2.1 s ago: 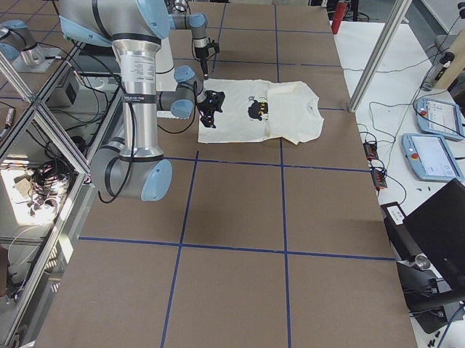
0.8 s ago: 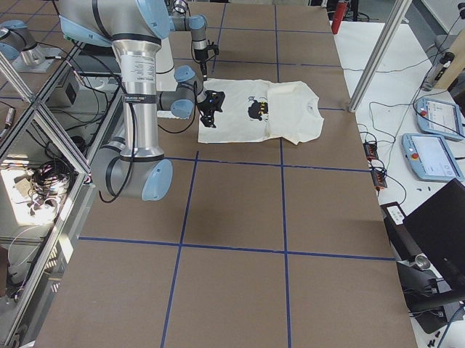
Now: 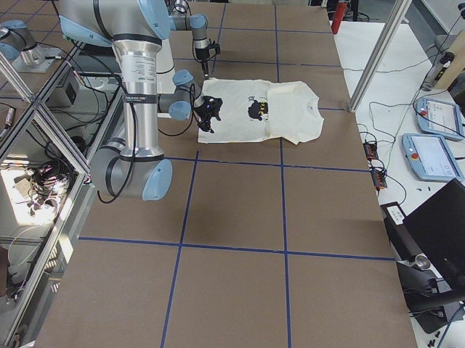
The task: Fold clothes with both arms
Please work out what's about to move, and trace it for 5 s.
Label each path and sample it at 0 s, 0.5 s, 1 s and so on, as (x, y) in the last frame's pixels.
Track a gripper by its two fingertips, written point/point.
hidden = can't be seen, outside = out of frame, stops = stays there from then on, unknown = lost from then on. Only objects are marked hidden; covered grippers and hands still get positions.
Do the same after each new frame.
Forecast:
cream T-shirt with black print: (260, 112) (260, 112) (260, 112) (260, 112) (260, 112) (260, 112) (256, 108) (251, 105) (247, 102) (256, 101) (263, 101)
robot's left gripper: (207, 81)/(207, 81) (208, 80)/(208, 80) (208, 80)/(208, 80) (207, 80)/(207, 81) (207, 81)/(207, 81) (206, 81)/(206, 81) (205, 74)/(205, 74) (198, 46)/(198, 46) (219, 43)/(219, 43) (248, 43)/(248, 43) (270, 54)/(270, 54)
robot's right gripper: (220, 121)/(213, 133) (212, 126)/(205, 137) (208, 132)/(201, 143) (205, 135)/(199, 145) (203, 137)/(199, 145) (202, 141)/(202, 141) (202, 134)/(202, 134) (195, 108)/(194, 108) (212, 97)/(211, 97) (251, 99)/(251, 99) (282, 109)/(282, 110)

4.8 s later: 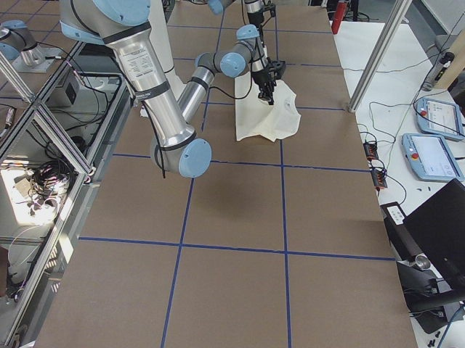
cream T-shirt with black print: (262, 100) (266, 103) (269, 106) stops
robot's left gripper: (263, 49)/(263, 49) (280, 64)/(280, 64) (285, 71)/(285, 71) (285, 72)/(285, 72) (285, 70)/(285, 74) (270, 65)/(268, 72) (249, 73)/(248, 79) (246, 75)/(245, 80) (242, 79)/(241, 83) stops
robot's right gripper: (272, 105)/(272, 105) (296, 119)/(296, 119) (301, 130)/(301, 131) (301, 132)/(301, 132) (301, 129)/(300, 134) (298, 122)/(298, 135) stops

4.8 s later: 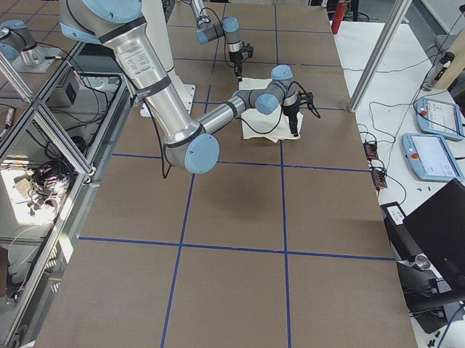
cream T-shirt with black print: (270, 108) (273, 101) (277, 95) (286, 88) (290, 86) stops
robot's left gripper: (241, 81)/(241, 82) (248, 76)/(248, 77) (276, 64)/(276, 64) (303, 62)/(303, 63) (313, 61)/(313, 62) (310, 55)/(308, 62) stops
robot's right gripper: (296, 123)/(296, 136) (295, 124)/(295, 137) (295, 124)/(295, 137) (295, 122)/(296, 135) (295, 118)/(295, 131) (295, 101)/(292, 113) (290, 100)/(287, 108) (286, 103)/(283, 109) (284, 104)/(282, 109) (284, 105)/(282, 110) (283, 105)/(283, 106)

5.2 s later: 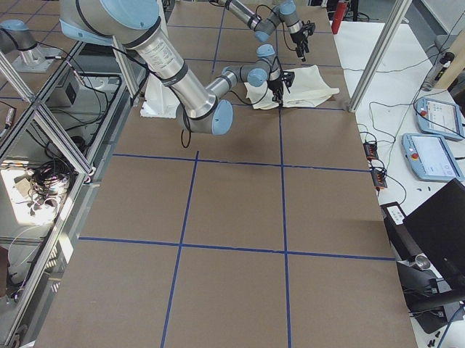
cream T-shirt with black print: (291, 88) (284, 96) (278, 103) (275, 107) (275, 107) (275, 107) (275, 107) (275, 108) (274, 109) (271, 110) (271, 110)
robot's right gripper: (282, 105)/(281, 106) (265, 119)/(265, 120) (256, 119)/(255, 123) (244, 107)/(245, 119) (228, 108)/(232, 116) (230, 116)/(232, 118) (231, 116)/(231, 117) (234, 117)/(234, 117) (231, 125)/(231, 125) (226, 126)/(226, 127) (237, 109)/(237, 120)

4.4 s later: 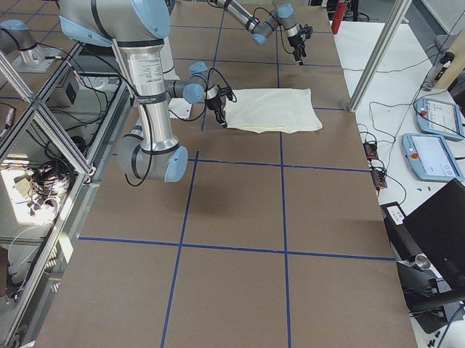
robot's left gripper: (305, 58)/(301, 66) (304, 58)/(301, 66) (286, 68)/(285, 72) (248, 76)/(249, 78) (234, 85)/(238, 87) (228, 89)/(231, 91) (226, 92)/(229, 94) stops
robot's right gripper: (226, 126)/(226, 127) (235, 113)/(235, 122) (242, 96)/(240, 112) (248, 96)/(243, 113) (249, 97)/(243, 113) (249, 97)/(244, 113) (250, 99)/(244, 115) (251, 101)/(246, 117) (250, 102)/(243, 117) (242, 111)/(233, 121) (237, 115)/(229, 123)

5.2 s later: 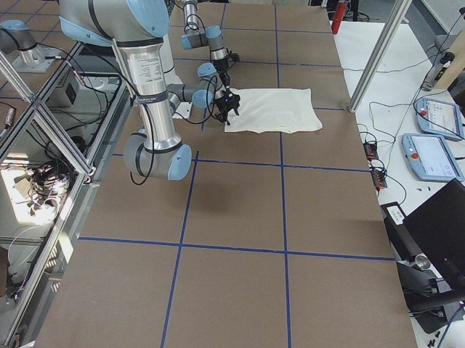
cream T-shirt with black print: (271, 110) (271, 110) (271, 110) (272, 110) (272, 110) (273, 109) (273, 108) (269, 107) (253, 102) (246, 100) (252, 102)
robot's left gripper: (229, 93)/(229, 93) (228, 93)/(229, 93) (228, 93)/(229, 93) (229, 93)/(229, 93) (229, 93)/(229, 93) (229, 93)/(229, 93) (229, 93)/(229, 93) (228, 83)/(228, 83) (219, 59)/(219, 59) (232, 56)/(232, 56) (261, 64)/(261, 65)
robot's right gripper: (238, 116)/(230, 125) (239, 116)/(231, 124) (238, 118)/(233, 124) (239, 119)/(233, 125) (239, 119)/(235, 124) (239, 120)/(238, 120) (239, 119)/(238, 120) (237, 106)/(237, 106) (225, 90)/(225, 90) (227, 92)/(227, 92) (250, 100)/(250, 101)

